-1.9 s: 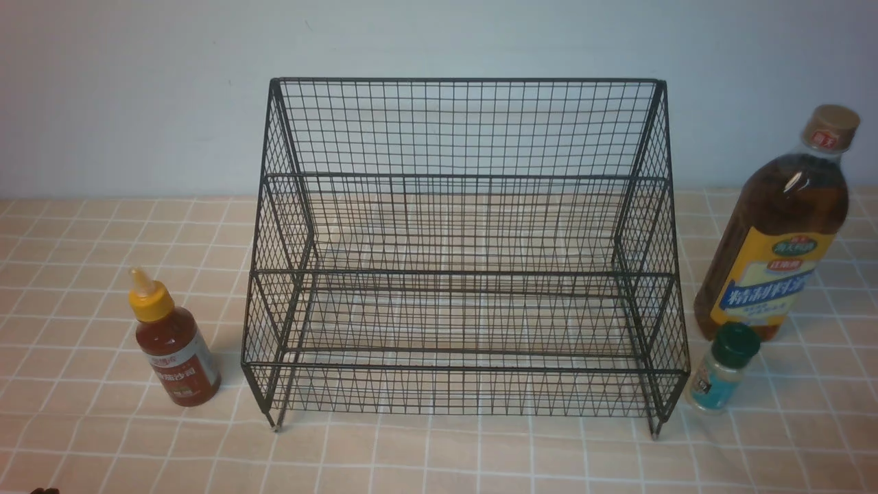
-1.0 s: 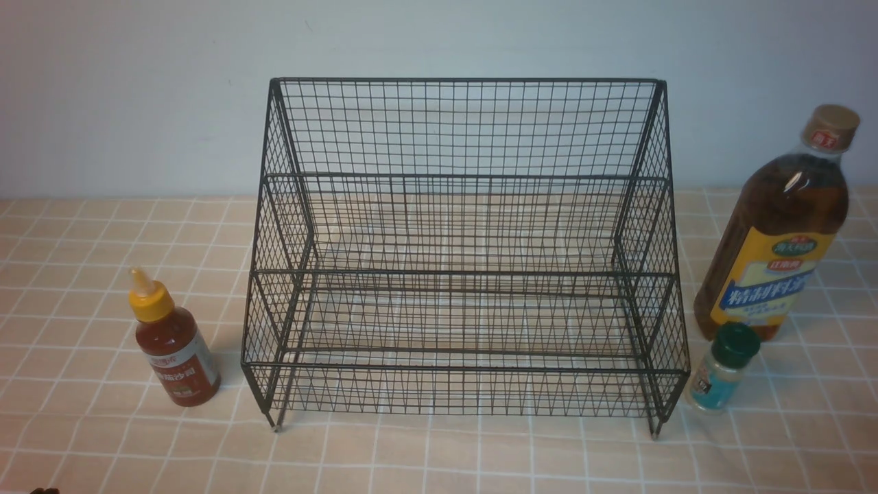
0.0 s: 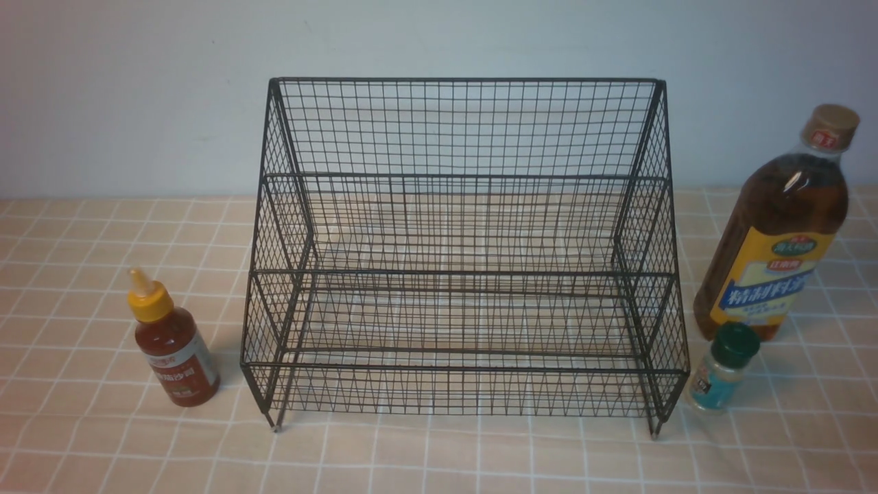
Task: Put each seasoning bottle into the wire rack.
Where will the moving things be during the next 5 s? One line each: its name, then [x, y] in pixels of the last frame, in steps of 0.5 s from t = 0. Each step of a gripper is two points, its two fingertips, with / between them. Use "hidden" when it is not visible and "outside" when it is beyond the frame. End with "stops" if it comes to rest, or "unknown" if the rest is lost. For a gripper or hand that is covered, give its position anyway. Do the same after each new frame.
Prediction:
red sauce bottle with yellow cap: [173, 347] [173, 347] [173, 347] [173, 347] [151, 341] [198, 328] [264, 315] [309, 320] [313, 328] stops
robot's left gripper: outside [33, 294]/[33, 294] [144, 280]/[148, 280] [101, 294]/[177, 294] [120, 322]/[155, 325] [104, 200]/[148, 203] [248, 250]/[290, 259] [287, 302]/[323, 312] [299, 305]/[336, 317] [277, 253]/[328, 270] [15, 197]/[15, 197]
robot's right gripper: outside outside outside outside outside outside outside outside outside outside [850, 86]/outside

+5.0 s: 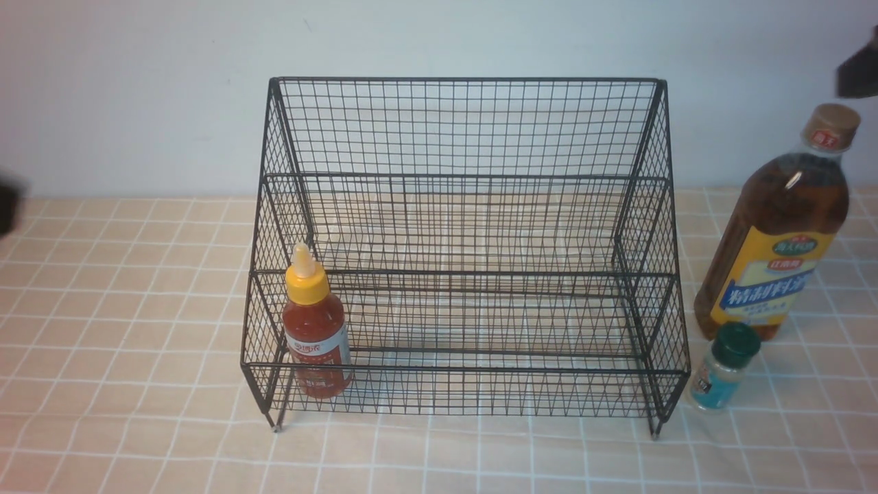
large amber cooking wine bottle: [777, 236] [777, 236] [838, 206] [864, 69] [775, 38] [604, 30] [616, 85] [613, 161] [597, 174] stops
robot's left gripper: [15, 197]/[15, 197] outside outside outside outside outside outside outside outside outside outside
robot's right gripper: [850, 86]/outside [789, 147]/[838, 148] [856, 79]/outside outside outside outside outside [601, 49]/[638, 49] [579, 2]/[639, 13] outside [771, 348]/[840, 337]

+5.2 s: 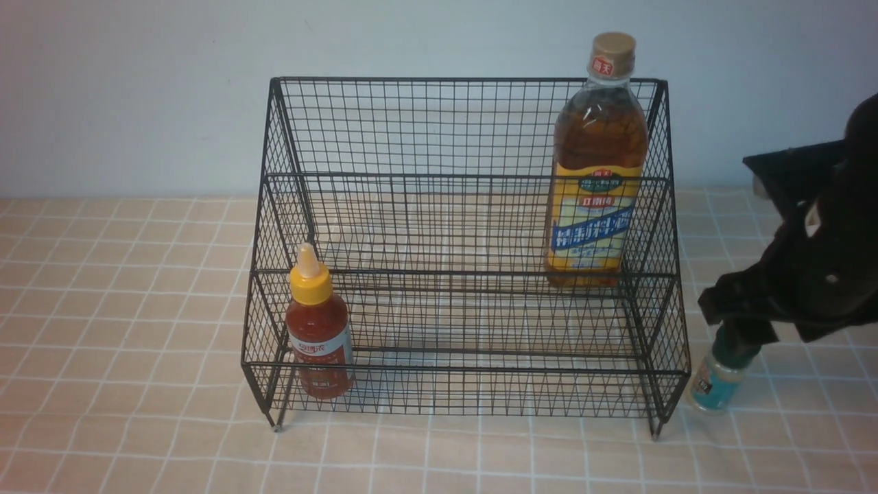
small shaker with green cap: [724, 366] [724, 366] [730, 358] [742, 301] [679, 219] [589, 317] [571, 340] [572, 345] stops
robot's right gripper: [739, 349]/[804, 338] [724, 339]/[783, 344] [710, 347]/[767, 352] [763, 277]/[803, 274] [660, 197]/[700, 190] [555, 321]/[588, 305] [559, 331]/[592, 315] [546, 347]/[593, 325] [669, 89]/[691, 82] outside outside

